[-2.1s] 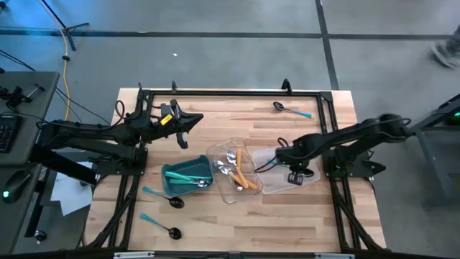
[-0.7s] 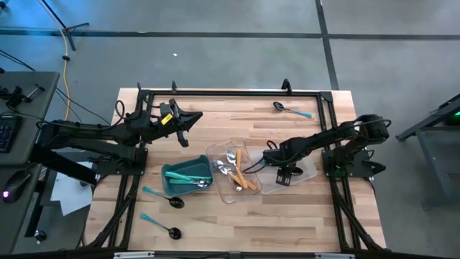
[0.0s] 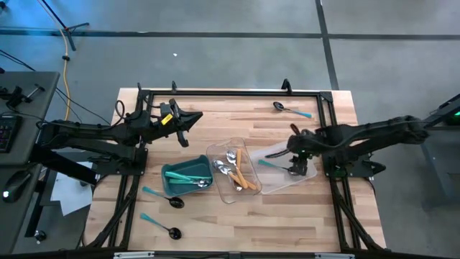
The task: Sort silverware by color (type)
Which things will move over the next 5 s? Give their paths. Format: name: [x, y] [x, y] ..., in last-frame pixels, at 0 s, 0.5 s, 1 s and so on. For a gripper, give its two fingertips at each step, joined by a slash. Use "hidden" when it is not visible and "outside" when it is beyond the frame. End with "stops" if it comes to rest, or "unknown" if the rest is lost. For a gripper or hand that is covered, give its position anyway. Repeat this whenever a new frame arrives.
robot's left gripper: [203, 113]/[203, 113] [203, 114]/[203, 114] [204, 117]/[204, 117] [205, 119]/[205, 119] [205, 119]/[205, 119] [205, 119]/[205, 119] [205, 122]/[207, 128] [205, 119]/[207, 131] [188, 159]/[186, 170] [160, 207]/[155, 218] [161, 226]/[157, 237]
robot's right gripper: [291, 160]/[293, 153] [260, 148]/[261, 141] [252, 125]/[254, 118] [253, 117]/[253, 117] [254, 114]/[254, 114] [254, 116]/[254, 116] [254, 119]/[254, 119] [254, 119]/[254, 119] [254, 120]/[254, 120] [255, 118]/[255, 118] [256, 117]/[256, 117]

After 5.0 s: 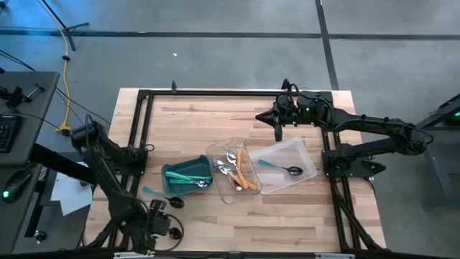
black spoon with teal handle: [162, 227] [162, 227] [162, 227] [169, 217] [185, 176] [200, 133] [209, 134] [212, 133] [213, 131] [225, 133] [233, 135]
robot's left gripper: [161, 226]/[157, 237] [163, 222]/[160, 233] [162, 227]/[162, 228] [163, 233]/[163, 233] [190, 167]/[190, 167] [208, 134]/[208, 134] [214, 137]/[214, 137] [214, 135]/[214, 135] [215, 130]/[215, 130] [227, 132]/[227, 132] [235, 134]/[235, 134]
robot's right gripper: [256, 117]/[256, 117] [257, 119]/[257, 119] [257, 119]/[257, 119] [257, 119]/[257, 119] [257, 119]/[257, 119] [257, 121]/[257, 121] [254, 130]/[254, 130] [250, 129]/[250, 129] [237, 138]/[237, 138] [231, 140]/[233, 133] [231, 143]/[232, 135]

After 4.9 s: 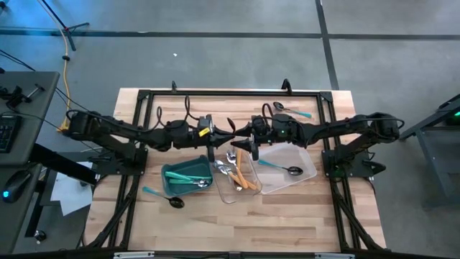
black spoon with teal handle: [233, 136] [234, 134] [234, 134] [234, 134] [235, 134] [243, 135] [253, 135] [252, 132] [261, 141] [276, 154] [281, 162]
robot's left gripper: [234, 135]/[235, 135] [235, 133]/[235, 133] [235, 133]/[235, 134] [235, 131]/[235, 135] [228, 132]/[229, 141] [212, 128]/[212, 136] [209, 128]/[209, 134] stops
robot's right gripper: [231, 143]/[232, 135] [231, 140]/[232, 137] [232, 139]/[232, 139] [232, 139]/[232, 139] [232, 140]/[232, 140] [244, 136]/[244, 136] [252, 138]/[252, 138] [251, 136]/[251, 136] [258, 148]/[258, 148] [289, 165]/[289, 165] [289, 165]/[289, 165]

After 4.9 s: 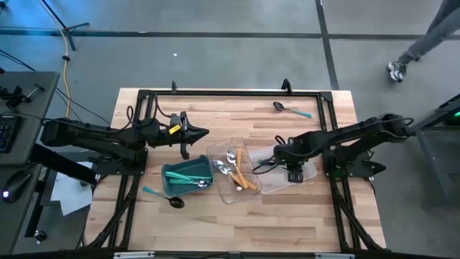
robot's right gripper: [289, 165]/[289, 165] [285, 162]/[285, 162] [286, 165]/[286, 164] [284, 166]/[285, 163] [289, 167]/[290, 160] [276, 159]/[278, 152] [248, 138]/[249, 131] [247, 133]/[249, 126] [248, 131]/[248, 131] [253, 140]/[253, 140] [253, 140]/[253, 140]

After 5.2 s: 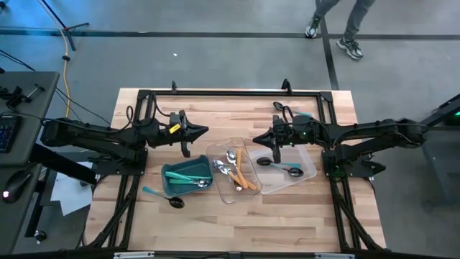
robot's left gripper: [209, 128]/[209, 128] [210, 130]/[210, 132] [185, 161]/[183, 170] [152, 186]/[150, 195] [153, 189]/[150, 197] [153, 189]/[150, 197] [153, 189]/[151, 197] [156, 191]/[154, 199] [158, 191]/[158, 199] [156, 192]/[155, 197] [152, 201]/[152, 201]

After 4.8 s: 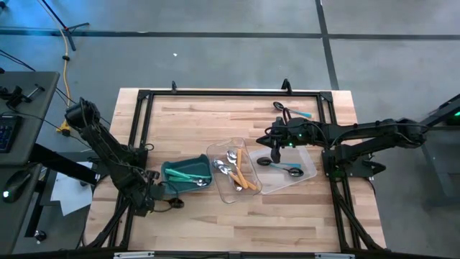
black spoon with teal handle: [163, 199] [162, 210] [200, 169] [208, 154] [211, 142] [213, 132] [213, 132] [213, 132] [213, 129] [219, 129] [226, 130]
robot's left gripper: [154, 199]/[153, 199] [155, 209]/[155, 209] [201, 167]/[201, 168] [214, 144]/[214, 145] [215, 139]/[215, 139] [215, 140]/[215, 140] [215, 140]/[215, 140] [215, 140]/[215, 140] [215, 139]/[215, 139] [218, 137]/[218, 137] [228, 137]/[228, 137]
robot's right gripper: [257, 141]/[257, 141] [257, 141]/[257, 141] [254, 138]/[254, 138] [252, 136]/[252, 136] [252, 136]/[252, 136] [252, 136]/[252, 136] [252, 136]/[252, 136] [252, 137]/[252, 137] [250, 138]/[250, 138] [236, 138]/[237, 130] [222, 135]/[224, 126]

